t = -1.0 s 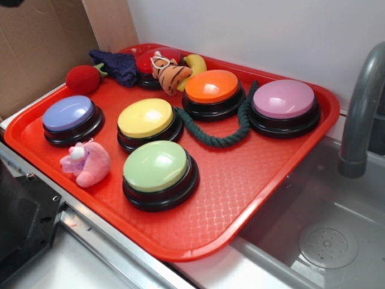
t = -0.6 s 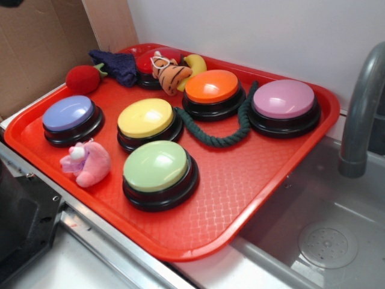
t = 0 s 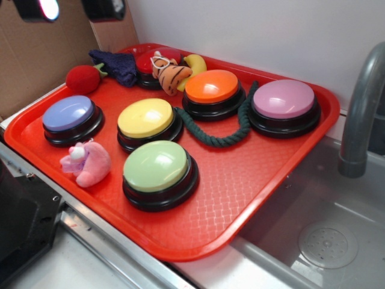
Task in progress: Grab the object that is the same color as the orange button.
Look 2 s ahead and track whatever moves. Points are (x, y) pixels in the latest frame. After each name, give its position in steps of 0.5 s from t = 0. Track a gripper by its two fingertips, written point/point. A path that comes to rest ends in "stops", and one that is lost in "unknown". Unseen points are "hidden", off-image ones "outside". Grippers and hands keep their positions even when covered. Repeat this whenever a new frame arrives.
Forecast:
orange striped plush tiger: (170, 74) (170, 74) (170, 74) (173, 80) (175, 82)
robot's right gripper: (51, 20)/(103, 17) (109, 45)/(156, 29) (132, 68)/(169, 45) (146, 83)/(179, 62) (160, 80)/(179, 67)

